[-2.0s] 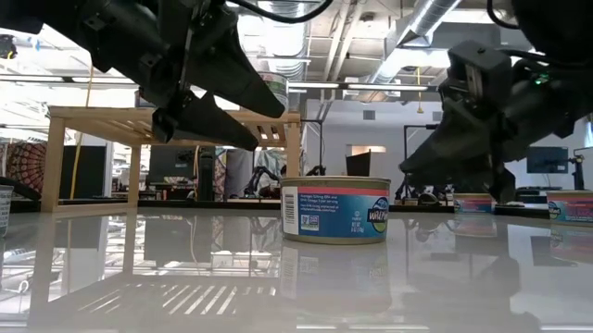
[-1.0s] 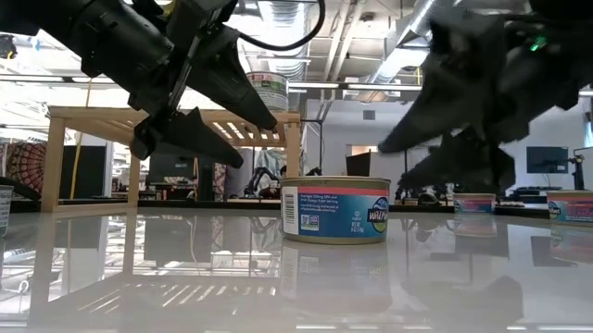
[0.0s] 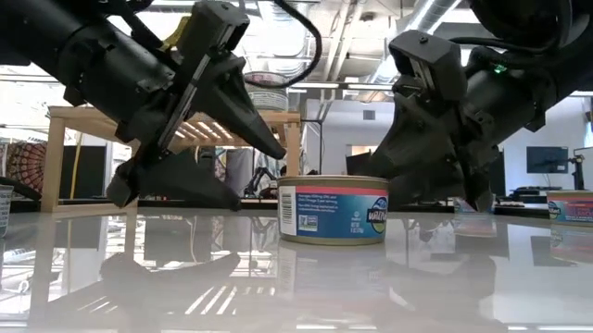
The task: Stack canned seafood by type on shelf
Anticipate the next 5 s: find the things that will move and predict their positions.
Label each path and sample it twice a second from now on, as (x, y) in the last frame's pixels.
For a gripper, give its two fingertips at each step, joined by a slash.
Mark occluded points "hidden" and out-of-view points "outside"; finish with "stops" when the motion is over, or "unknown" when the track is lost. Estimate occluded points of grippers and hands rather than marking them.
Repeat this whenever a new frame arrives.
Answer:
blue and pink salmon can: (333, 210) (347, 201) (356, 192) (360, 185) (366, 193) (378, 209) (394, 202) (388, 193) (370, 201) (352, 209) (360, 194)
robot's left gripper: (244, 204)/(282, 159) (252, 214)/(295, 161) (285, 202)/(327, 142) (299, 217)/(343, 155) (312, 206)/(356, 134) (302, 213)/(348, 145) (309, 196)/(350, 138) (312, 190)/(351, 141) (297, 211)/(343, 150) (275, 229)/(322, 179) (325, 243)/(366, 214)
robot's right gripper: (364, 192)/(377, 209) (369, 198)/(371, 201) (369, 199)/(370, 201) (377, 201)/(378, 203) (378, 189)/(379, 190) (390, 188)/(391, 189) (388, 164)/(389, 165) (413, 166)/(414, 166) (414, 195)/(415, 196) (381, 190)/(383, 191) (392, 201)/(393, 202)

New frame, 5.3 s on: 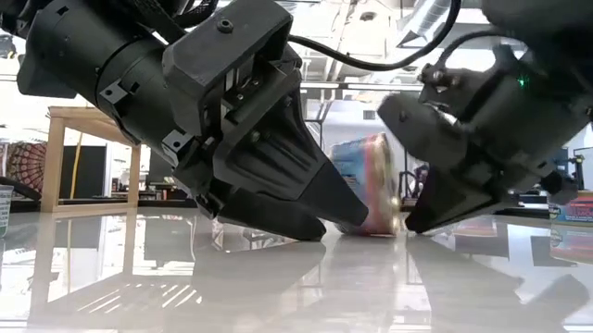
blue and pink salmon can: (365, 185) (369, 186) (372, 187) (373, 187) (373, 187) (374, 187) (393, 92) (310, 19) (190, 48) (147, 81) (166, 97)
robot's left gripper: (322, 246)/(356, 232) (319, 248)/(351, 237) (361, 207)/(409, 174) (369, 111)/(422, 81) (357, 149)/(404, 129) (354, 187)/(404, 171) (391, 152)/(419, 135) (304, 4)/outside (174, 57)/(184, 42) (140, 98)/(151, 84) (139, 103)/(159, 77)
robot's right gripper: (410, 225)/(412, 225) (398, 155)/(410, 158) (519, 134)/(536, 134) outside outside outside outside outside outside (579, 197)/outside (578, 196)/outside

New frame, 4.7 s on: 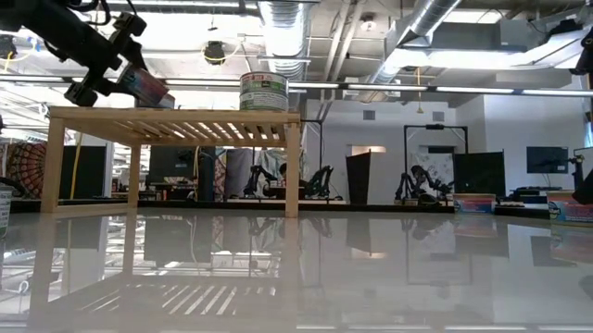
blue and pink salmon can: (144, 87) (181, 104) (189, 104) (195, 105) (195, 105) (192, 100) (189, 93) (168, 151) (159, 185) (167, 185) (173, 186)
robot's left gripper: (140, 99)/(152, 83) (140, 103)/(159, 77) (154, 96)/(175, 71) (177, 67)/(198, 44) (195, 68)/(216, 61) (207, 114)/(221, 111) (196, 97)/(210, 92) (180, 26)/(193, 15) (177, 49)/(188, 39) (195, 131)/(206, 126) (207, 135)/(224, 128)
robot's right gripper: (579, 197)/outside (578, 196)/outside (578, 196)/outside (577, 198)/outside (553, 204)/(570, 198) (551, 205)/(567, 197) (551, 205)/(568, 198) (551, 208)/(568, 203) (552, 212)/(567, 207) stops

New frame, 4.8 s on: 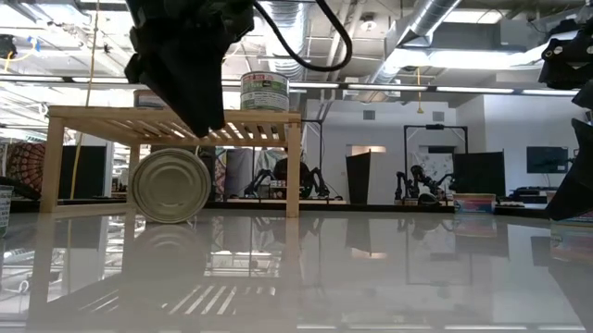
blue and pink salmon can: (171, 186) (175, 186) (177, 186) (178, 186) (179, 186) (178, 175) (174, 120) (189, 77) (208, 37) (173, 65) (153, 84)
robot's left gripper: (207, 134)/(219, 129) (202, 137)/(225, 127) (200, 137)/(228, 125) (196, 125)/(210, 129) (185, 150)/(192, 160) (179, 165)/(183, 172) (179, 111)/(183, 115) (169, 34)/(172, 35) (203, 20)/(205, 25) (178, 41)/(181, 51) (138, 72)/(143, 83)
robot's right gripper: (551, 213)/(566, 209) (551, 215)/(566, 212) (553, 216)/(565, 212) (553, 217)/(565, 213) (553, 217)/(565, 213) (553, 217)/(565, 214) (550, 216)/(562, 212) (544, 212)/(557, 209) (545, 212)/(557, 209) (545, 212)/(557, 209) (527, 212)/(541, 208)

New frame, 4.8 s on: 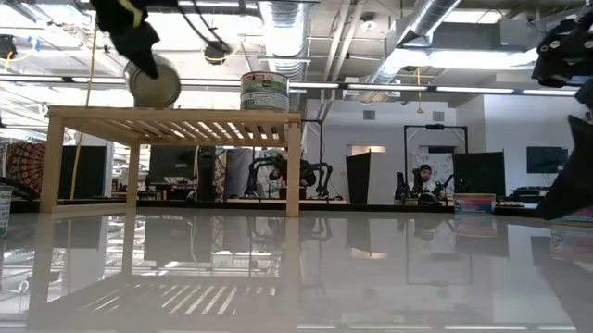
blue and pink salmon can: (153, 81) (152, 87) (152, 93) stops
green and white tuna can: (1, 212) (1, 212) (1, 212) (1, 212) (1, 212) (1, 212) (1, 212) (3, 213) (7, 215) (11, 218) (13, 219)
robot's left gripper: (149, 64)/(154, 75) (133, 75)/(144, 91) (128, 78)/(143, 97) (114, 81)/(137, 86) (161, 46)/(168, 4) (156, 136)/(165, 123) (136, 129)/(135, 120) (40, 138)/(19, 120) outside (161, 210)/(188, 170) (184, 175)/(189, 133)
robot's right gripper: (539, 212)/(552, 209) (516, 212)/(532, 208) (517, 213)/(533, 209) (517, 214)/(531, 210) (517, 215)/(530, 210) (505, 218)/(521, 209) (339, 126)/(352, 145) (291, 176)/(307, 198) (383, 192)/(390, 200) (444, 200)/(446, 205) (400, 165)/(408, 179)

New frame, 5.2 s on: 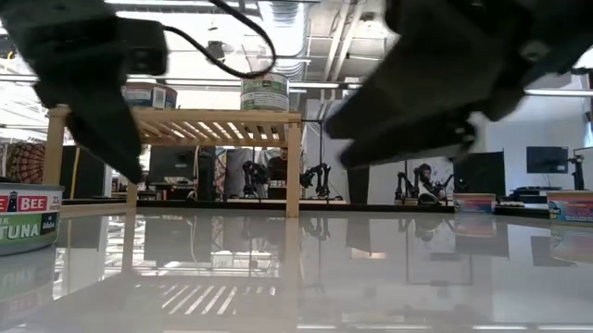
green and white tuna can: (13, 219) (13, 219) (19, 220) (92, 214) (284, 182) (306, 185) stops
robot's left gripper: (140, 179)/(137, 154) (33, 166)/outside outside (7, 164)/outside (28, 146)/outside (78, 114)/(37, 30) (131, 119)/(132, 61) (168, 131)/(191, 89) (172, 143)/(205, 103) (174, 149)/(202, 114) (200, 124)/(227, 75)
robot's right gripper: (334, 130)/(344, 159) (217, 73)/(238, 116) (44, 139)/(91, 158) (173, 225)/(182, 222) (423, 179)/(422, 175) (579, 167)/(579, 167) (511, 160)/(511, 161) (508, 177)/(508, 178) stops

